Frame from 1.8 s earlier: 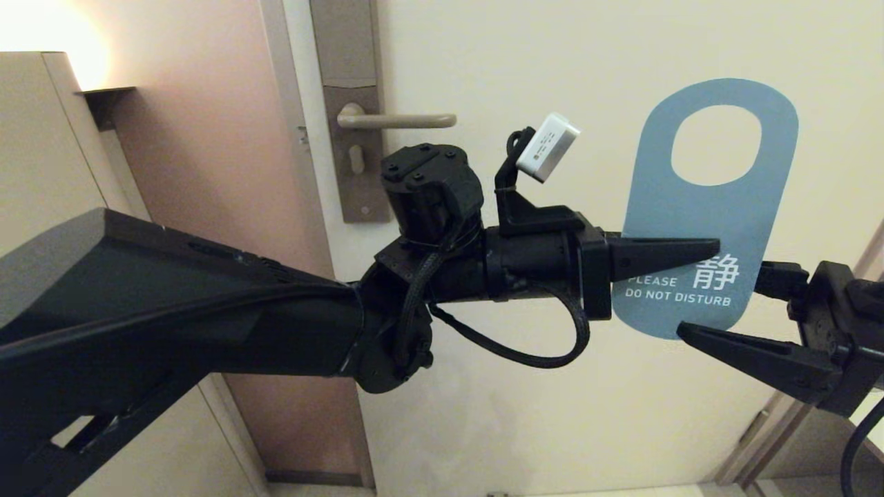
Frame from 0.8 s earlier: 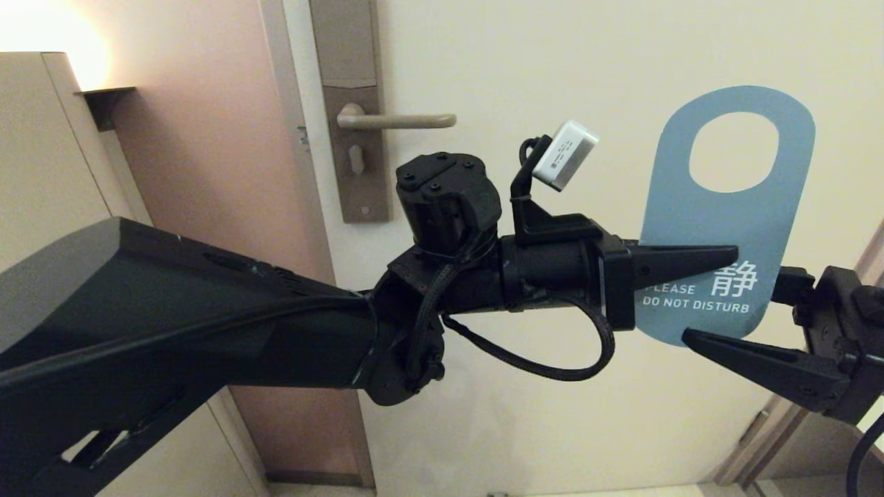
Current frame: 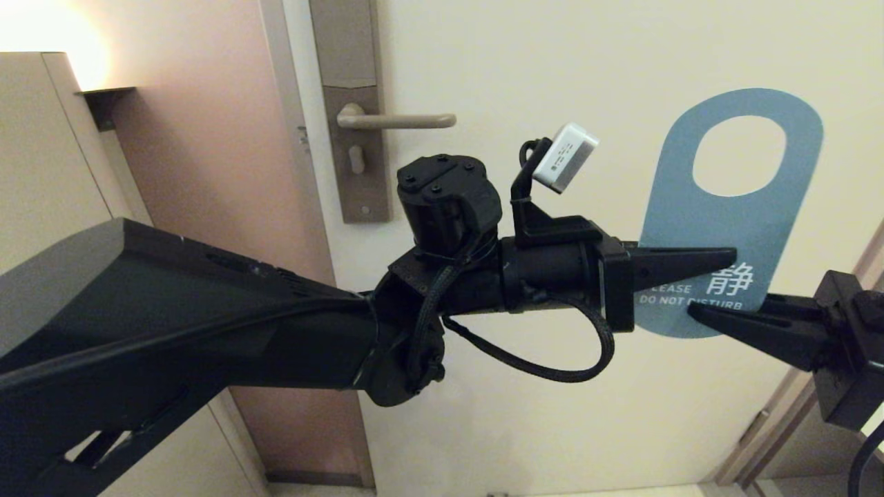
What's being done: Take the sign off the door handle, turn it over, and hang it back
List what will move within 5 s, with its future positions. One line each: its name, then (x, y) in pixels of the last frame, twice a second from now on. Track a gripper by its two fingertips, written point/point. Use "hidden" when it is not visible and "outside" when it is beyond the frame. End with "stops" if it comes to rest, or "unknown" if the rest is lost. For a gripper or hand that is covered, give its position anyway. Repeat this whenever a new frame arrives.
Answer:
blue and white door hanger sign: (727, 213) (729, 215) (731, 217) (733, 220) (732, 223) (731, 232) (730, 237) (727, 242) (732, 240) (744, 233) (756, 247)
robot's left gripper: (714, 268)/(717, 269) (718, 263)/(720, 265) (718, 267)/(720, 268) (699, 258)/(747, 286) (682, 263)/(752, 306) (651, 262)/(717, 306) (598, 259)/(652, 300) (564, 236)/(601, 267) (537, 232)/(538, 233) (419, 245)/(420, 246) (314, 281)/(315, 281)
robot's right gripper: (690, 303)/(692, 291) (692, 298)/(692, 297) (693, 302)/(693, 300) (693, 307)/(693, 305) (693, 310)/(694, 309) (695, 318)/(695, 317) (695, 323)/(695, 322) (695, 325)/(695, 324) (699, 323)/(699, 322) (711, 313)/(711, 312) (725, 322)/(725, 321)

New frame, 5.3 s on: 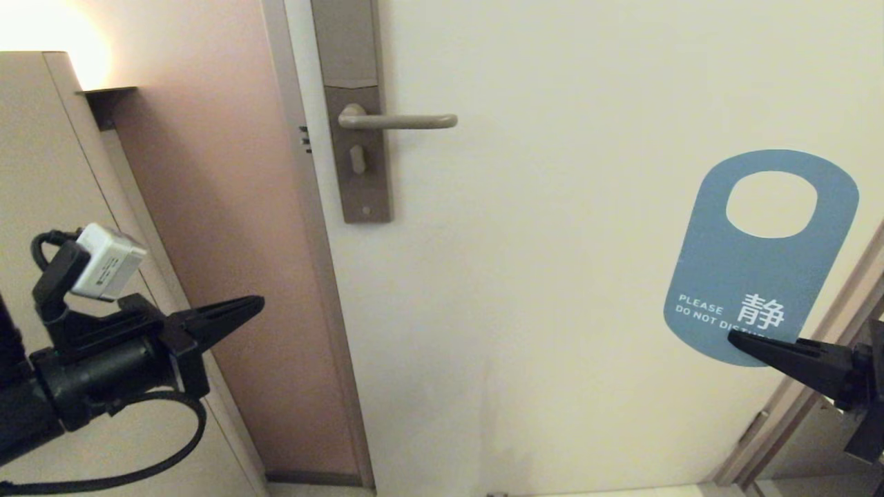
blue and white door hanger sign: (761, 258) (776, 258) (796, 253) (807, 250) (812, 254) (809, 261) (806, 273) (802, 300) (806, 252) (793, 222) (758, 160)
robot's left gripper: (257, 311)/(258, 312) (177, 382)/(178, 383) (106, 444)/(108, 444) (66, 493)/(68, 493) outside outside stops
robot's right gripper: (731, 332)/(731, 330) (742, 333)/(743, 332) (762, 327)/(763, 326) (774, 327)/(774, 326) (778, 331)/(779, 330) (779, 332)/(780, 331) (773, 347)/(773, 346) (775, 380)/(776, 379) (773, 328)/(774, 327) (762, 300)/(763, 299) (717, 244)/(718, 243)

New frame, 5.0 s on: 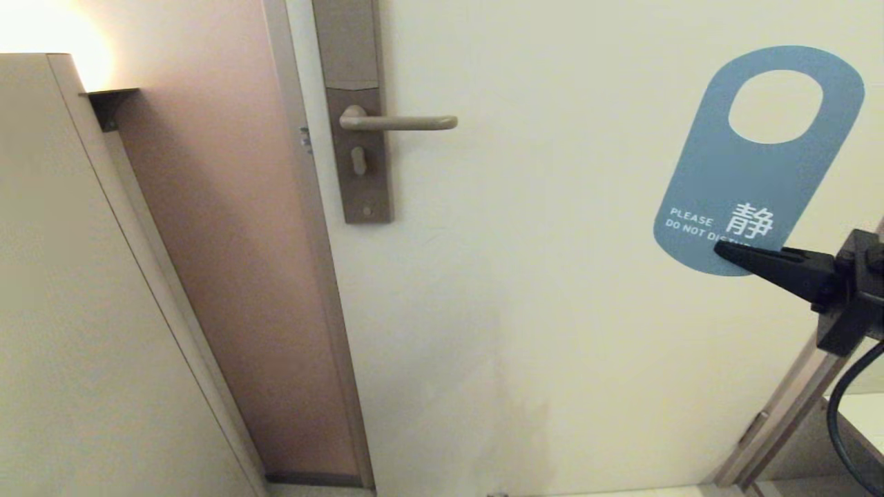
blue and white door hanger sign: (758, 160) (705, 130) (654, 122) (594, 125) (552, 134) (516, 144) (499, 150) (489, 151) (471, 150) (454, 151) (434, 157)
robot's right gripper: (717, 244)/(718, 243) (673, 213)/(673, 212) (631, 199)/(632, 198) (581, 199)/(581, 198) (541, 207)/(541, 206) (523, 208)/(523, 208) (507, 200)/(508, 199) (505, 202)/(506, 201) (487, 201)/(488, 200) (468, 199)/(469, 198) (446, 208)/(447, 208)

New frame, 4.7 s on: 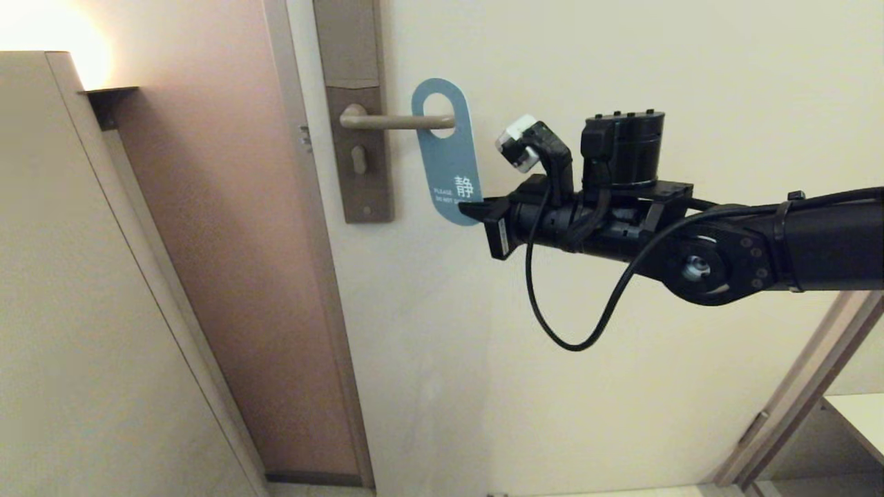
blue and white door hanger sign: (447, 152) (427, 159) (407, 166) (391, 173) stops
robot's right gripper: (462, 202)/(463, 201) (436, 210)/(437, 209) (423, 212)/(424, 211) (398, 217)/(401, 214) (382, 238)/(415, 203) (386, 237)/(431, 189) (400, 232)/(448, 181) (419, 214)/(442, 191) (436, 193)/(437, 192) (401, 170)/(402, 169) (370, 176)/(371, 174)

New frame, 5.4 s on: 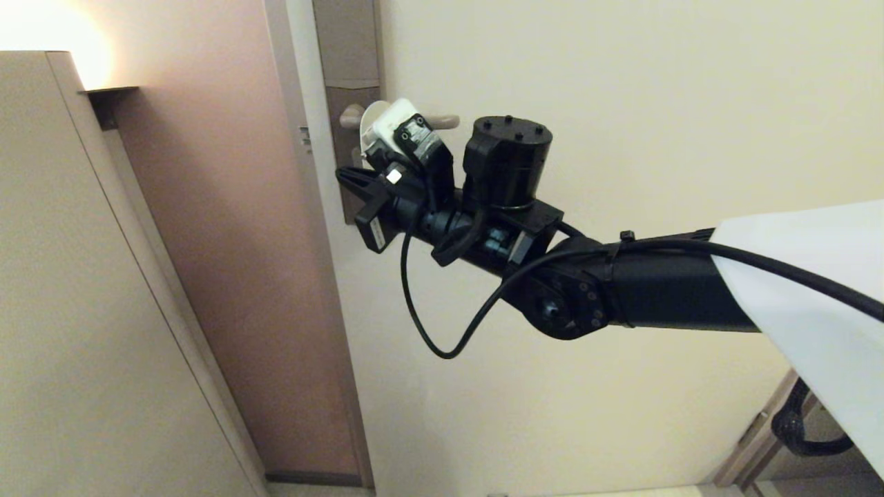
blue and white door hanger sign: (385, 171) (392, 173) (397, 174) (397, 174) (396, 174) (386, 174) (373, 174) (360, 174) (355, 171) stops
robot's right gripper: (340, 168)/(341, 167) (344, 164)/(345, 163) (355, 195)/(357, 194) (421, 185)/(422, 184) (415, 177)/(416, 176) (381, 165)/(383, 164) (367, 170)/(368, 169) (366, 157)/(367, 156) (339, 168)/(340, 167) (334, 174)/(335, 173) (356, 172)/(357, 172)

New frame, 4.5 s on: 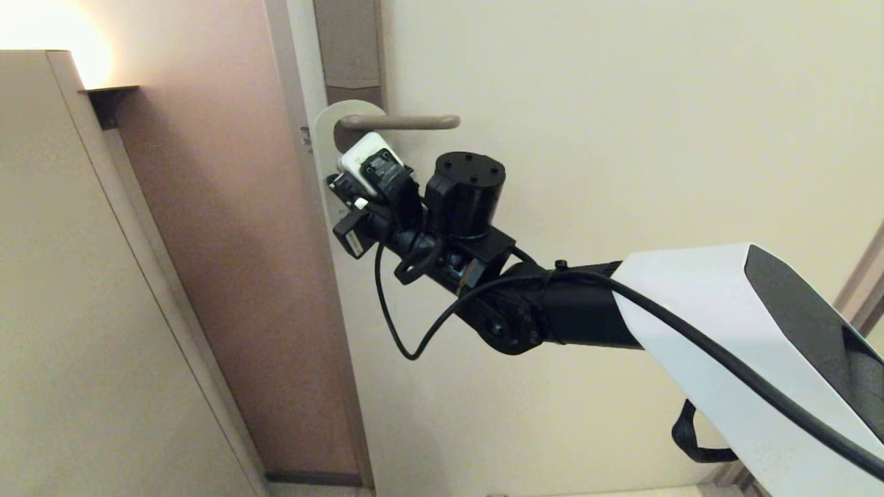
robot's right gripper: (332, 175)/(333, 174) (355, 172)/(356, 171) (377, 185)/(378, 185) (381, 180)/(382, 179) (387, 170)/(388, 169) (403, 167)/(404, 166) (464, 174)/(465, 174) (580, 148)/(582, 147) (701, 155)/(702, 154) (823, 284)/(825, 283) (882, 428)/outside

